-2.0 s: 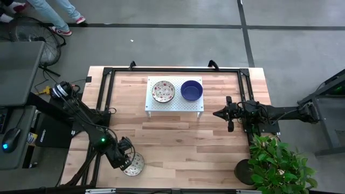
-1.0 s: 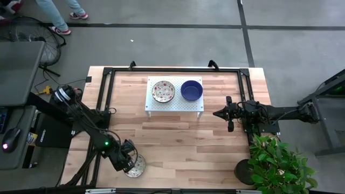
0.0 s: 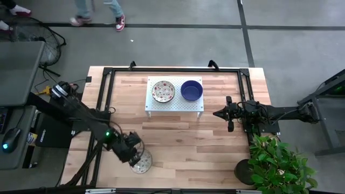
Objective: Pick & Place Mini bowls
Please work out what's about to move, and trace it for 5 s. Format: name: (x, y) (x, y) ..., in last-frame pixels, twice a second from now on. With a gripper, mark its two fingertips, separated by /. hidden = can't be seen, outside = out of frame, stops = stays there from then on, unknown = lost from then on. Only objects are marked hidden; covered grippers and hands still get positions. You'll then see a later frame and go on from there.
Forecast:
white floral mini bowl: (141, 161) (146, 137) (151, 113) (159, 95) (160, 89) stops
robot's left gripper: (138, 153)/(139, 153) (142, 132)/(143, 133) (149, 105)/(149, 105) (157, 85)/(157, 85) (158, 80)/(158, 81) (159, 81)/(159, 81) (160, 83)/(160, 83) (161, 82)/(161, 83) stops

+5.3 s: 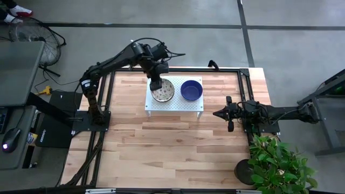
robot's left gripper: (160, 80)/(161, 85) (160, 72)/(161, 77) (163, 73)/(163, 73) (167, 78)/(167, 78) (162, 86)/(162, 86) (158, 85)/(158, 85) (157, 86)/(157, 86) (154, 81)/(154, 81) (136, 96)/(136, 96) (137, 109)/(137, 109) (133, 110)/(133, 110)

